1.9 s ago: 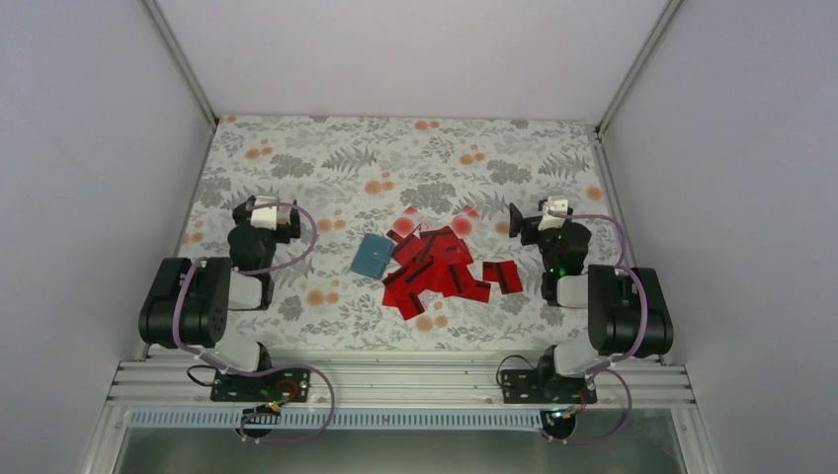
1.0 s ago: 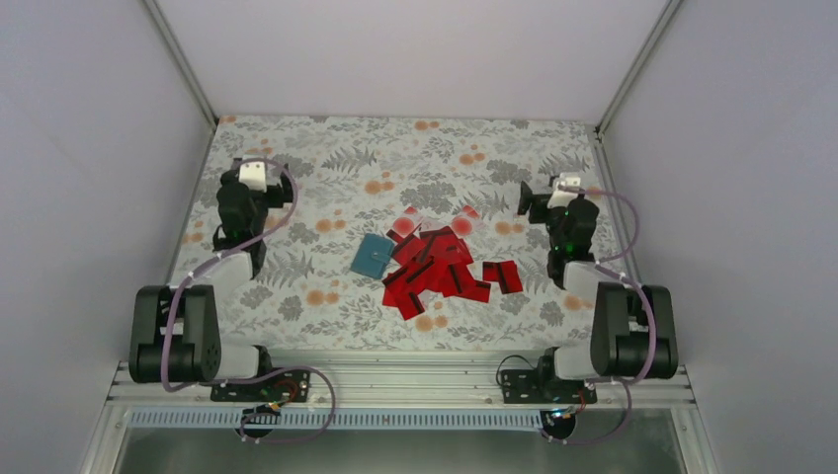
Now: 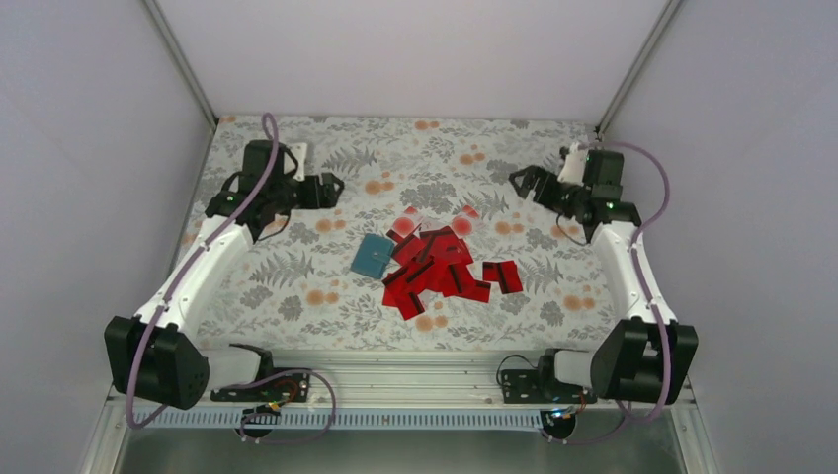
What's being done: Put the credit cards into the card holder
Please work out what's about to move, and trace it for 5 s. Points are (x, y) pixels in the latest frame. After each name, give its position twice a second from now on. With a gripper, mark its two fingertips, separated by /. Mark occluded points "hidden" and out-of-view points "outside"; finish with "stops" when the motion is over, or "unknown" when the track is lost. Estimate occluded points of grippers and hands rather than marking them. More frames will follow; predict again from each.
red credit card: (423, 274) (423, 274) hidden hidden hidden hidden (435, 270) (442, 250) (456, 218) (462, 208) (454, 222)
robot's left gripper: (310, 185)/(343, 185) (372, 237)/(398, 254) (403, 257)/(426, 285) (404, 267)/(426, 294) (408, 269)/(428, 292) (406, 270)/(423, 287) (404, 270)/(419, 285) (415, 249)/(432, 263) (434, 222)/(453, 235) (441, 219)/(461, 232) (432, 222)/(452, 234)
robot's right gripper: (511, 176)/(540, 190) (477, 234)/(500, 248) (483, 240)/(511, 256) (486, 245)/(515, 260) (485, 248)/(516, 262) (486, 249)/(517, 263) (486, 245)/(517, 260) (482, 230)/(507, 249) (478, 209)/(491, 225) (459, 208)/(466, 216) (450, 203)/(468, 218)

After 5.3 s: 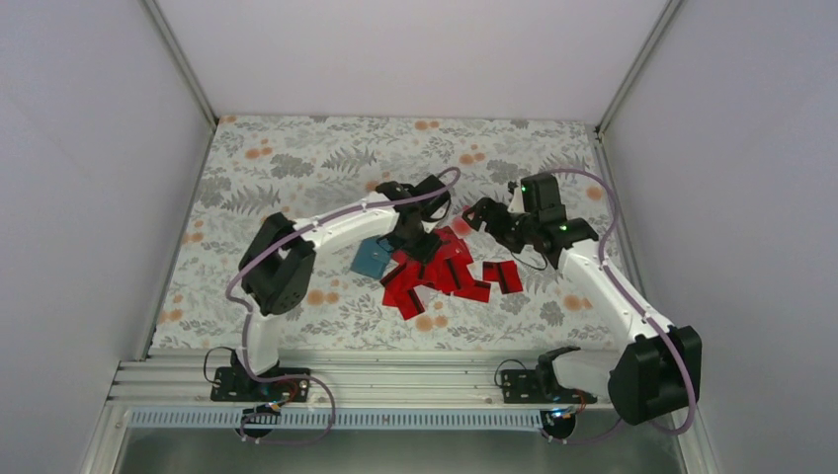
blue card holder: (372, 255) (372, 255) (372, 255) (372, 255) (374, 253) (375, 237) (376, 221) (376, 220) (378, 221) (378, 220) (359, 235)
red credit card: (443, 241) (437, 245) (426, 252) stops
robot's left gripper: (411, 248)/(431, 260) (402, 251)/(432, 267) (329, 251)/(363, 257) (345, 257)/(365, 259) (359, 261)/(362, 261) (355, 244)/(357, 244) (363, 226)/(365, 227) (365, 228)/(367, 228) (367, 228)/(369, 228) (365, 212)/(366, 212) (341, 241)/(343, 241)
robot's right gripper: (463, 214)/(492, 232) (464, 224)/(493, 240) (423, 231)/(452, 243) (400, 236)/(422, 244) (389, 239)/(404, 245) (385, 231)/(406, 238) (370, 220)/(386, 224) (378, 221)/(386, 223) (381, 225)/(382, 226) (415, 258)/(421, 258) (412, 234)/(423, 236)

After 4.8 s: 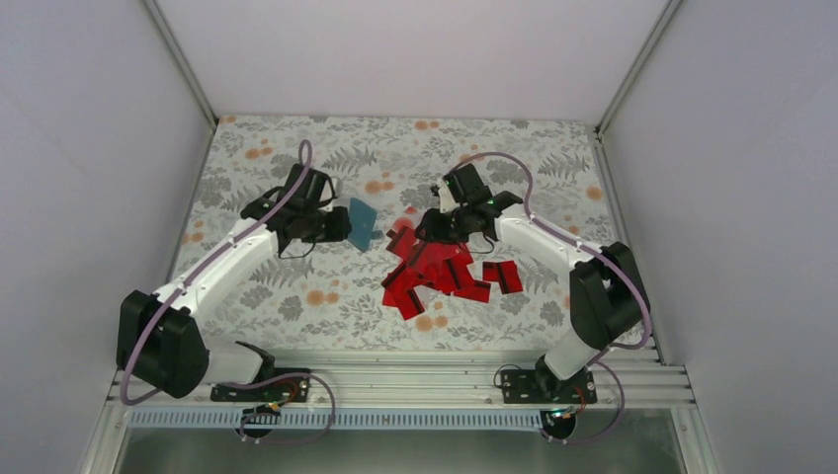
blue card holder: (363, 224) (352, 252) (352, 256) (352, 260) (352, 262) (353, 262) (354, 262) (355, 260) (354, 261) (355, 262) (349, 267)
robot's left gripper: (348, 228)/(349, 228) (339, 257)/(342, 256) (319, 264)/(339, 255) (318, 263)/(329, 260) (322, 269)/(332, 266) (325, 268)/(335, 265) (325, 267)/(335, 265) (325, 267)/(335, 265) (326, 267)/(335, 265) (327, 266)/(337, 264) (313, 253)/(324, 251)
robot's right gripper: (416, 234)/(427, 235) (404, 233)/(414, 234) (369, 228)/(378, 230) (338, 241)/(349, 243) (353, 240)/(368, 242) (351, 245)/(367, 247) (350, 250)/(365, 251) (353, 251)/(370, 252) (350, 250)/(366, 251) (343, 245)/(357, 247) (333, 250)/(346, 253)

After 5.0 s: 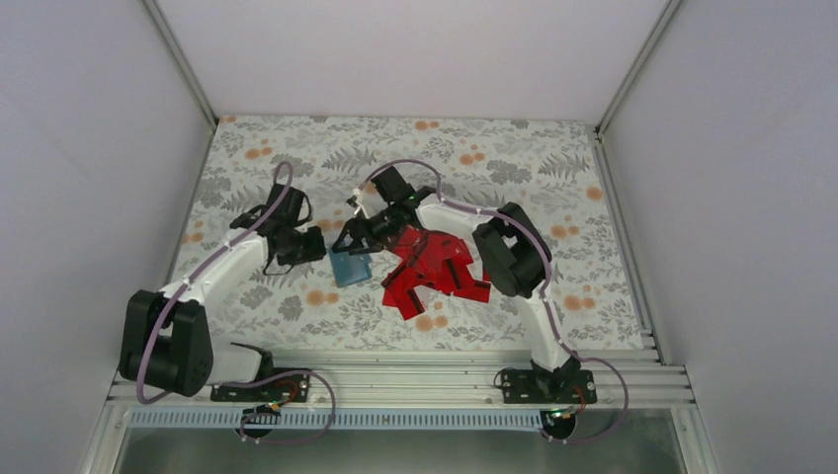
blue card holder: (350, 267) (343, 268) (336, 272) (333, 274) (331, 275) (332, 276) (334, 276) (337, 272) (339, 268) stops
robot's left gripper: (314, 253)/(324, 251) (296, 254)/(311, 250) (288, 262)/(306, 253) (289, 262)/(313, 250) (295, 261)/(311, 251) (300, 263)/(307, 258) (310, 260)/(311, 259) stops
robot's right gripper: (334, 251)/(347, 253) (315, 255)/(328, 257) (309, 262)/(322, 265) (310, 260)/(314, 262) (310, 266)/(313, 267) (308, 269)/(310, 269) (323, 262)/(333, 264) (346, 240)/(356, 242) (342, 241)/(351, 244) (346, 259)/(358, 261) (349, 258)/(362, 259)

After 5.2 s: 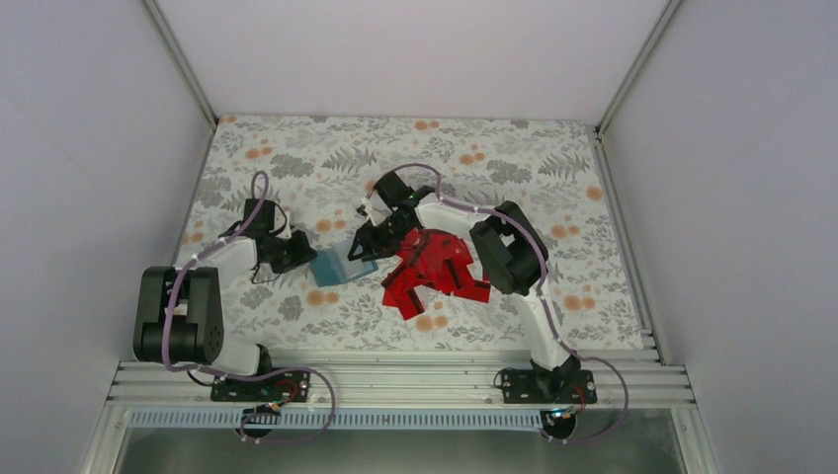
robot's left gripper: (313, 255)/(314, 254) (313, 256)/(314, 255) (313, 256)/(314, 255) (313, 256)/(314, 256) (314, 258)/(314, 258) (314, 258)/(314, 257) (314, 257)/(315, 257) (315, 257)/(316, 257) (314, 259)/(322, 254) (300, 245)/(324, 232) (321, 239)/(332, 233)
robot's right gripper: (351, 258)/(364, 259) (352, 260)/(366, 261) (339, 259)/(351, 261) (329, 257)/(341, 258) (350, 256)/(363, 256) (349, 261)/(361, 261) (345, 266)/(356, 267) (325, 264)/(335, 266) (320, 275)/(329, 277) stops

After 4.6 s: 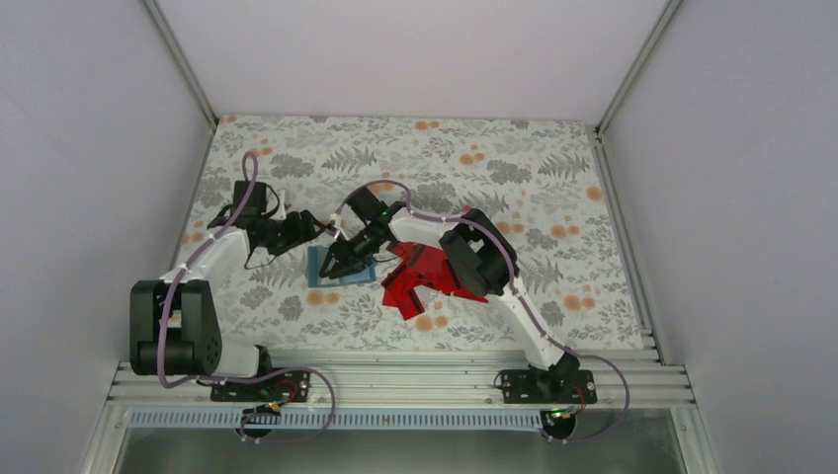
robot's left gripper: (300, 239)/(323, 228) (323, 242)/(333, 236) (324, 255)/(333, 249) (327, 253)/(337, 248) (334, 242)/(345, 239) (359, 234)/(370, 233) (404, 241)/(415, 243) (411, 256)/(423, 259) (415, 257)/(422, 258) (419, 259)/(425, 260) (422, 268)/(428, 268)
robot's right gripper: (322, 276)/(330, 277) (324, 275)/(331, 276) (327, 262)/(335, 263) (385, 243)/(400, 245) (416, 258)/(434, 266) (423, 261)/(441, 270) (425, 256)/(442, 265) (426, 263)/(444, 273) (423, 267)/(439, 277) (423, 271)/(436, 281) (432, 274)/(440, 281)

